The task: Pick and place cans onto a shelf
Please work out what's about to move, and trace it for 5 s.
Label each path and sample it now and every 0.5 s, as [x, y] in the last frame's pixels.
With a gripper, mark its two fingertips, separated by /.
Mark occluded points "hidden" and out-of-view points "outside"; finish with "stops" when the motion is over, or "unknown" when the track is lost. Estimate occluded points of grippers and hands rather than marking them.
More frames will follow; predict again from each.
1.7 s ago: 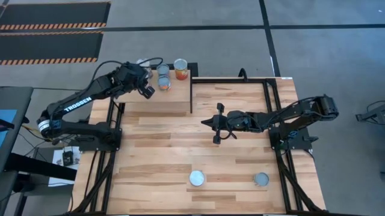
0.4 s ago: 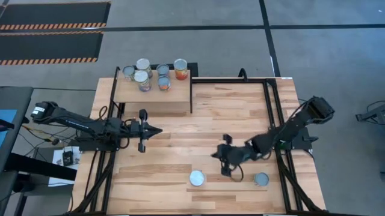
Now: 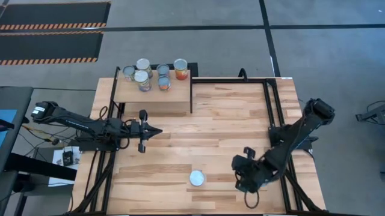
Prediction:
robot's right gripper: [232, 170]/[232, 170] [213, 180]/[213, 170] [203, 187]/[200, 179] [202, 182]/[201, 180] [192, 163]/[192, 162] [186, 138]/[186, 137] [186, 136]/[186, 130] [189, 135]/[188, 129] [189, 136]/[189, 130] [189, 136]/[188, 131] [188, 133]/[188, 132]

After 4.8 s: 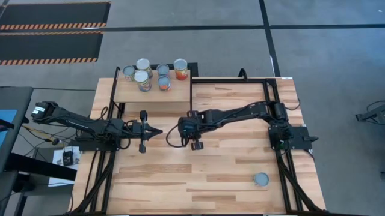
tall orange-labelled can: hidden hidden [181, 92] [182, 91] [183, 88] [183, 86] [183, 85] stops
robot's right gripper: [189, 134]/[188, 132] [184, 130]/[184, 129] [180, 103]/[180, 103] [183, 89]/[183, 89] [184, 87]/[184, 86] [185, 88]/[185, 87] [183, 88]/[183, 84] [189, 90]/[189, 90] [186, 91]/[186, 91] [189, 99]/[189, 98] [184, 110]/[184, 110]

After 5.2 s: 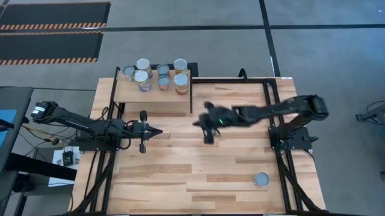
short blue-labelled can: [261, 179] hidden hidden hidden hidden hidden [176, 142] [171, 140] [168, 139] [168, 139] [166, 137]
robot's right gripper: [192, 124]/[192, 124] [216, 161]/[216, 160] [242, 177]/[243, 175] [255, 186]/[260, 180] [250, 176]/[250, 176] [203, 157]/[203, 156] [175, 146]/[175, 146] [169, 143]/[169, 141] [172, 143]/[171, 141] [179, 139]/[179, 139] [199, 123]/[200, 122]

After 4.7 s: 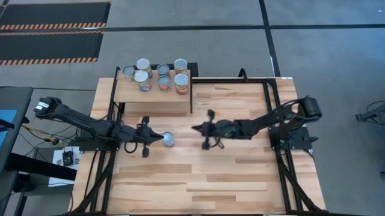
short blue-labelled can: [168, 139] [164, 135] [160, 131] [157, 128] hidden hidden hidden [128, 85] stops
robot's left gripper: [164, 138]/[164, 138] [165, 140]/[165, 143] [168, 141]/[168, 145] [157, 126]/[157, 127] [131, 103]/[131, 103] [131, 91]/[131, 91] [130, 86]/[130, 86] [132, 85]/[132, 85] [132, 83]/[133, 84] [126, 80]/[128, 81] [136, 98]/[136, 98]
robot's right gripper: [191, 129]/[191, 129] [200, 122]/[200, 122] stops

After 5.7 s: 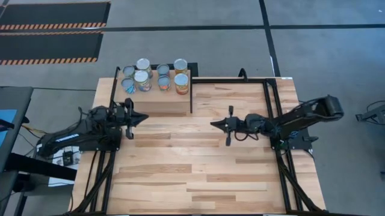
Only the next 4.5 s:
robot's right gripper: [210, 124]/[210, 124] [224, 122]/[224, 122] [232, 120]/[232, 120] [238, 114]/[238, 114] [242, 111]/[242, 111] stops

